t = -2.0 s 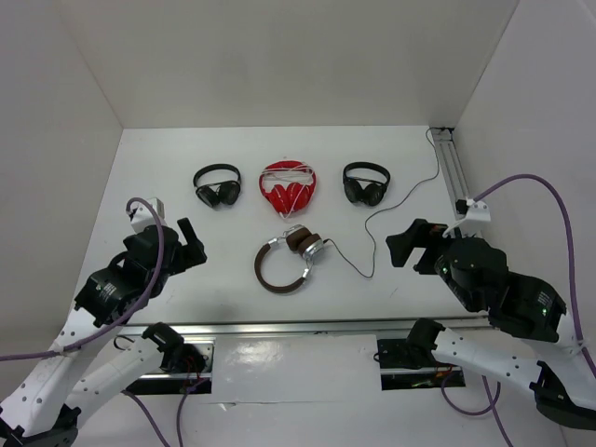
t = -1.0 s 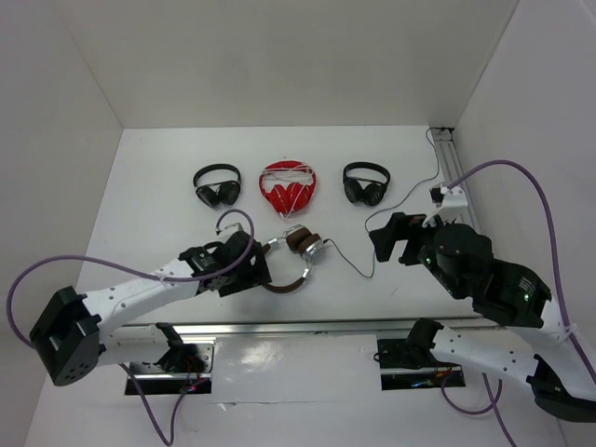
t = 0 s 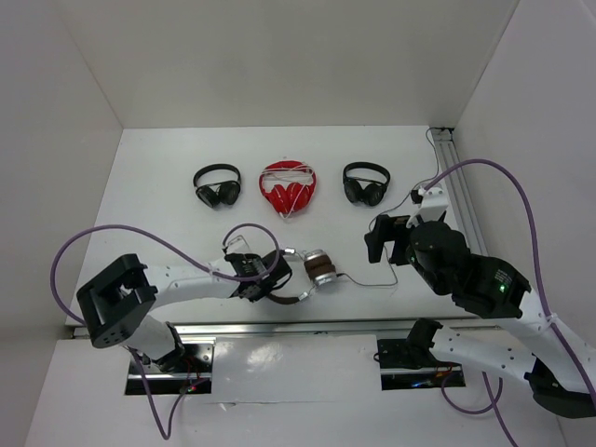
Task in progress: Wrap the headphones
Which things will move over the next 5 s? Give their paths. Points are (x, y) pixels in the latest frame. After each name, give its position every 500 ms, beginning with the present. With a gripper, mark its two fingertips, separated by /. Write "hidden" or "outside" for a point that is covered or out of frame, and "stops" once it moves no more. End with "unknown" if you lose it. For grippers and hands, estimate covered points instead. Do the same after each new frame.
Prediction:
brown and silver headphones with black cable: (297, 276) (272, 277) (232, 224) (231, 218) (230, 215) (225, 213) (223, 227) (261, 259) (283, 281) (289, 301) (296, 310)
robot's left gripper: (263, 289)/(263, 289) (233, 291)/(233, 291) (188, 230)/(188, 230) (187, 219)/(187, 219) (182, 215)/(182, 215) (175, 213)/(175, 213) (177, 223)/(177, 223) (224, 240)/(224, 240) (249, 252)/(249, 252) (265, 268)/(265, 268) (273, 278)/(273, 278)
robot's right gripper: (366, 235)/(402, 230) (363, 238)/(397, 231) (345, 254)/(372, 236) (316, 263)/(338, 241) (304, 280)/(316, 261) (301, 275)/(304, 269) (324, 253)/(324, 253) (324, 248)/(324, 248) (317, 268)/(317, 268) stops

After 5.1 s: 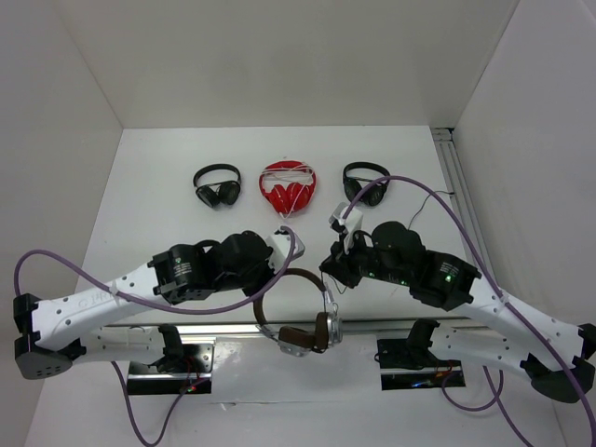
brown and silver headphones with black cable: (298, 312) (293, 309) (286, 304) (276, 285) (257, 244) (238, 215) (237, 204) (236, 201) (241, 215) (259, 252) (273, 276)
robot's left gripper: (274, 281)/(274, 281) (271, 281)/(271, 281) (258, 271)/(258, 271) (246, 254)/(246, 254) (210, 230)/(210, 230) (194, 225)/(194, 225) (191, 210)/(191, 210) (202, 212)/(202, 212) (197, 224)/(197, 224) (219, 254)/(219, 254) (236, 273)/(236, 273)
robot's right gripper: (320, 265)/(321, 264) (318, 264)/(320, 262) (306, 270)/(314, 260) (288, 279)/(298, 267) (292, 278)/(300, 270) (286, 285)/(286, 285) (274, 320)/(274, 320) (258, 326)/(258, 326) (253, 320)/(253, 320) (259, 290)/(259, 290) (290, 259)/(290, 259)

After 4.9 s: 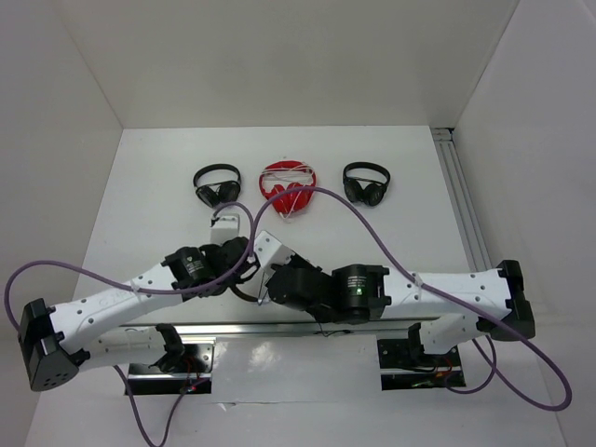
brown and silver headphones with black cable: (270, 277) (282, 273) (281, 254) (267, 243) (285, 255) (286, 271) (269, 273) (253, 255) (243, 245) (234, 242) (224, 241)
robot's left gripper: (231, 270)/(231, 270) (246, 269)/(246, 269) (234, 252)/(234, 252) (217, 246)/(217, 246) (240, 251)/(240, 251) (243, 259)/(243, 259) (229, 259)/(229, 259) (209, 243)/(209, 243) (201, 237)/(201, 237) (191, 236)/(191, 236) (181, 239)/(181, 239)
robot's right gripper: (286, 264)/(286, 264) (307, 224)/(307, 224) (302, 177)/(302, 177) (321, 164)/(321, 164) (324, 159)/(324, 159) (324, 179)/(324, 179) (292, 195)/(292, 195) (270, 234)/(271, 232) (255, 247)/(257, 245) (253, 257)/(255, 255) (253, 265)/(255, 263)

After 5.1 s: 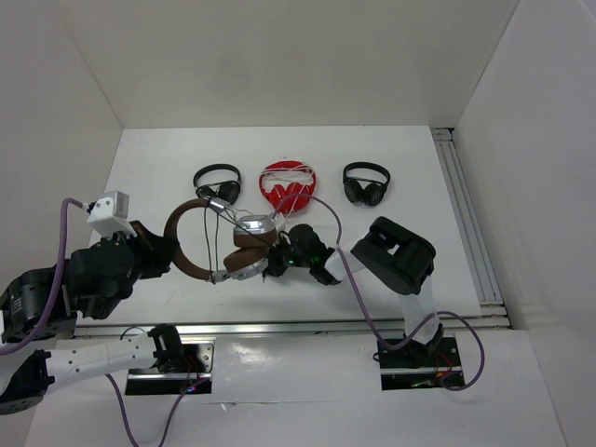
brown and silver headphones with black cable: (222, 240) (234, 226) (244, 221) (248, 222) (247, 231) (247, 242) (255, 260) (262, 279) (269, 291) (271, 285) (273, 283)
robot's left gripper: (177, 239)/(177, 239) (188, 233)/(188, 233) (195, 226)/(195, 226) (212, 227)/(212, 227) (214, 236)/(214, 236) (207, 249)/(207, 249) (208, 266)/(208, 266) (221, 281)/(221, 281) (229, 290)/(229, 290) (230, 285)/(230, 285) (231, 277)/(231, 277)
robot's right gripper: (254, 267)/(255, 267) (255, 302)/(255, 302) (265, 319)/(265, 319) (258, 322)/(258, 322) (250, 332)/(250, 332) (251, 323)/(251, 323) (265, 300)/(265, 300) (278, 270)/(278, 270) (285, 246)/(285, 246) (283, 237)/(283, 237) (283, 239)/(286, 233)

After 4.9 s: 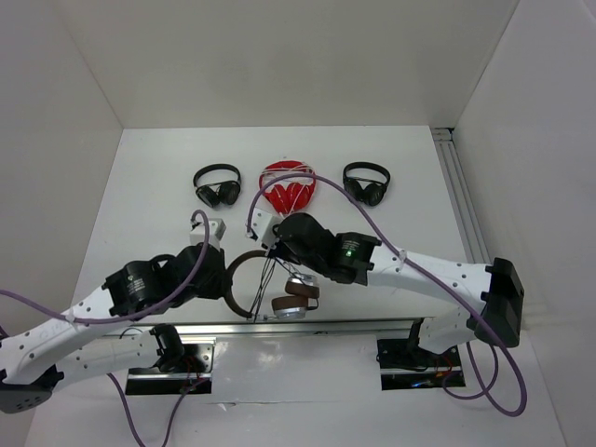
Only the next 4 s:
brown and silver headphones with black cable: (272, 286) (275, 276) (267, 265) (272, 262) (296, 265) (328, 262) (345, 255) (362, 247) (369, 244)
robot's left gripper: (231, 280)/(231, 280) (233, 265)/(233, 265) (224, 257)/(224, 257) (228, 253)/(228, 253) (263, 256)/(263, 256) (306, 246)/(306, 246) (335, 239)/(335, 239) (319, 237)/(348, 239) (253, 246)/(288, 247)
robot's right gripper: (282, 240)/(284, 235) (299, 231)/(311, 214) (314, 215)/(340, 193) (345, 193)/(379, 186) (353, 168)/(389, 167) (372, 180)/(409, 182) (378, 190)/(415, 191) (374, 198)/(411, 197) (383, 218)/(418, 213)

